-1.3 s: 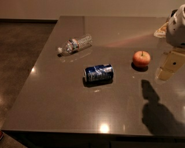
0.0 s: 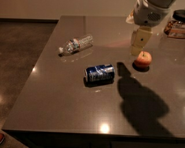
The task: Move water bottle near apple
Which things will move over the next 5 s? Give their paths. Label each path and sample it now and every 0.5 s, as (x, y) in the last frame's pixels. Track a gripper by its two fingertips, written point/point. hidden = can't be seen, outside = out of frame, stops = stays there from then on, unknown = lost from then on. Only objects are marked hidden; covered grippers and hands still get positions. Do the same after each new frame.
clear plastic water bottle: (76, 45) (76, 45) (76, 45) (76, 45) (76, 45) (76, 45) (76, 45) (77, 46) (82, 45) (92, 45) (100, 46)
robot gripper: (134, 58)/(127, 21) (117, 54)/(110, 21) (101, 51)/(93, 21) (96, 52)/(85, 26) (92, 53)/(77, 30) (91, 53)/(75, 31) (87, 52)/(77, 36) (84, 50)/(79, 40) (90, 48)/(85, 39) (100, 49)/(96, 40) (107, 51)/(104, 41)

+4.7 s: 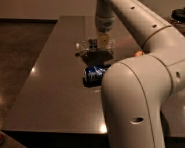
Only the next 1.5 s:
clear plastic water bottle: (96, 45) (102, 47) (109, 48) (113, 49)
robot gripper: (103, 50)/(100, 40) (109, 51)/(106, 41) (115, 53)/(113, 43) (119, 54)/(117, 44)

